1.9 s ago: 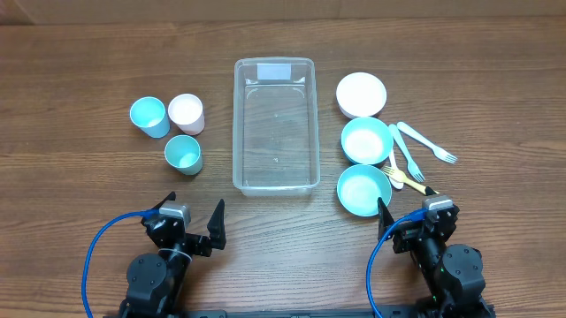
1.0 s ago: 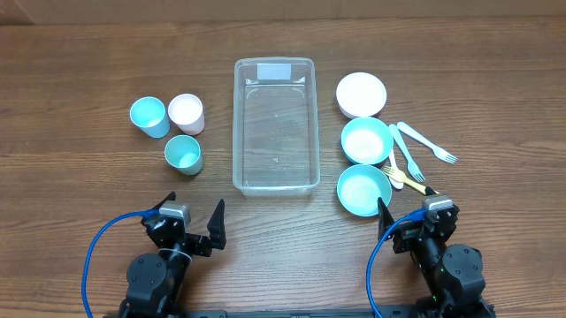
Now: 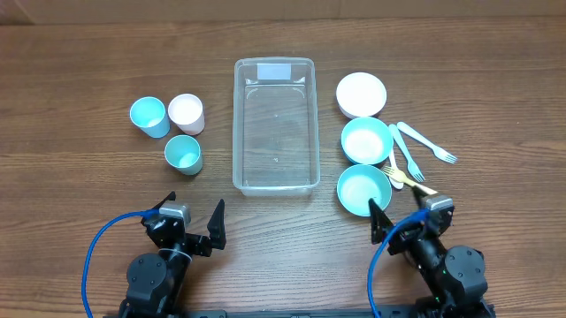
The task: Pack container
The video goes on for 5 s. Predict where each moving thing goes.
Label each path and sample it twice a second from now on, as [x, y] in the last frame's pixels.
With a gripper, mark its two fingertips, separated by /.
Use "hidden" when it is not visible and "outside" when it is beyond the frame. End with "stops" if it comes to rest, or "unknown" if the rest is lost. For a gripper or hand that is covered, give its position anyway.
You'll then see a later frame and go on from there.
white bowl: [361, 95] [361, 95] [361, 95] [360, 95] [360, 79] [321, 68] [280, 81] [274, 94] [279, 97] [275, 101] [275, 101]
robot's right gripper: [370, 201]/[410, 189] [362, 161]/[396, 155] [360, 68]/[398, 70] [366, 98]/[388, 98] [377, 97]/[377, 97] [388, 40]/[388, 40] [297, 98]/[297, 98] [296, 86]/[296, 86] [284, 92]/[305, 92] [339, 63]/[382, 70] [380, 116]/[415, 128]

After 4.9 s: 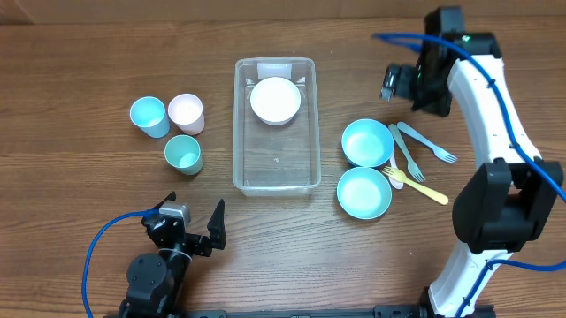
light blue bowl: [367, 143] [362, 142] [350, 110] [334, 62] [274, 86] [276, 98] stops
mint green bowl: [363, 193] [363, 193] [363, 193] [363, 193] [363, 193] [363, 193] [363, 193] [363, 193] [359, 194] [339, 158] [300, 80]
robot's right gripper: [384, 97]/[422, 110] [371, 142]/[392, 148] [382, 139]/[382, 139] [361, 72]/[361, 72] [301, 95]/[302, 95] [290, 89]/[307, 95] [354, 110]/[376, 116] [369, 205]/[392, 216] [363, 211]/[380, 221] [389, 168]/[389, 168] [311, 110]/[311, 110]

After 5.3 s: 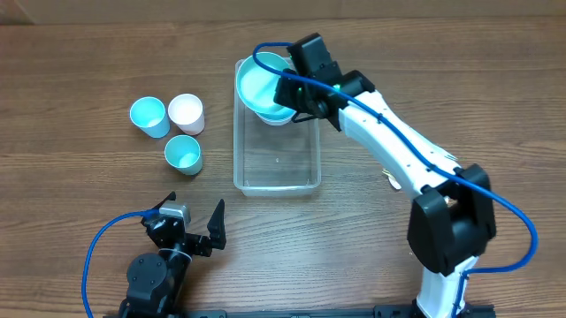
mint green bowl: [265, 83] [270, 77] [272, 89] [278, 98] stops
robot's left gripper: [177, 195]/[221, 201] [177, 195]/[221, 201] [177, 195]/[221, 201] [177, 195]/[221, 201] [177, 195]/[221, 201] [177, 195]/[221, 201] [159, 191]/[207, 193] [128, 104]/[182, 112] [66, 113]/[117, 111] [115, 111]/[154, 114] [144, 115]/[144, 115]
robot's right gripper: [286, 92]/[286, 93] [295, 86]/[295, 86] [293, 94]/[298, 96] [322, 65]/[361, 77] [388, 113]/[437, 130] [392, 195]/[445, 204] [384, 192]/[437, 201] stops

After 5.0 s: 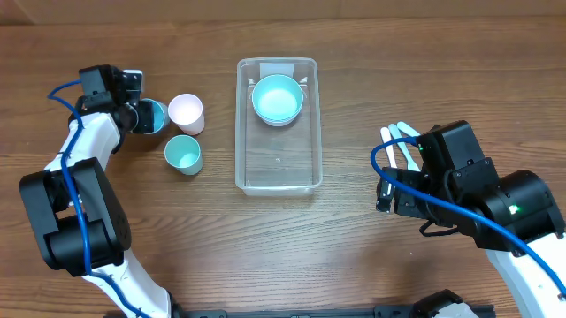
light blue cup: [151, 116] [236, 111] [299, 114] [280, 131] [280, 140] [292, 148] stops
pale pink cup: [187, 114] [187, 114] [187, 114] [187, 114] [187, 114] [187, 114] [187, 114] [187, 114] [182, 107] [174, 76] [215, 97]
robot's left gripper: [144, 115]/[144, 115] [138, 51]/[138, 51] [292, 109]/[292, 109] [262, 128]/[262, 128] [260, 131]/[265, 135] [263, 132]/[264, 133] [141, 92]/[156, 94] [158, 114]/[182, 118] [174, 121]/[186, 123] [167, 72]/[167, 72] [279, 111]/[280, 112]

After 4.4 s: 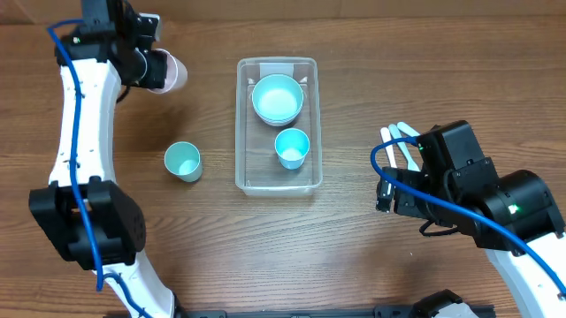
pale pink cup: [165, 72] [207, 92] [249, 113] [290, 134] [291, 143] stops
mint green cup: [183, 162] [183, 162] [183, 162] [183, 162] [183, 162] [183, 162] [183, 162] [183, 162] [193, 92] [290, 99] [292, 125]
robot's left gripper: [161, 76]/[162, 76] [273, 99]/[273, 99] [278, 123]/[279, 123] [280, 130]/[280, 130] [274, 124]/[290, 142] [206, 95]/[226, 103] [155, 163]/[184, 165] [164, 165]/[185, 166] [160, 109]/[160, 109] [296, 115]/[296, 115] [276, 120]/[276, 120]

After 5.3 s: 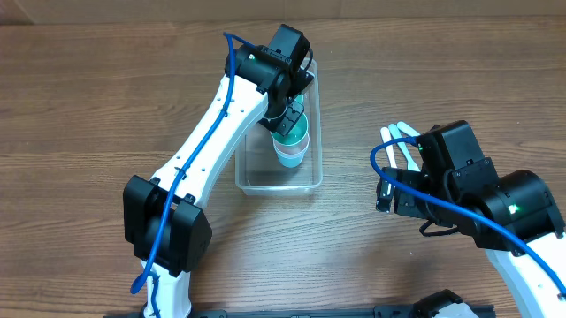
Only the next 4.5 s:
pale blue plastic fork: [428, 143] [428, 143] [428, 143] [428, 143] [428, 143] [428, 143] [429, 143] [430, 142] [431, 136] [407, 89]
robot's left gripper: [276, 121]/[278, 122] [226, 97]/[273, 128] [170, 154]/[221, 191] [180, 146]/[229, 180] stops
robot's right gripper: [380, 191]/[432, 199] [380, 190]/[432, 199] [376, 179]/[427, 188] [431, 139]/[479, 155] [421, 129]/[468, 118] [429, 138]/[466, 130] [415, 147]/[448, 139] [421, 145]/[435, 142] [429, 141]/[432, 140] [425, 86]/[428, 86]

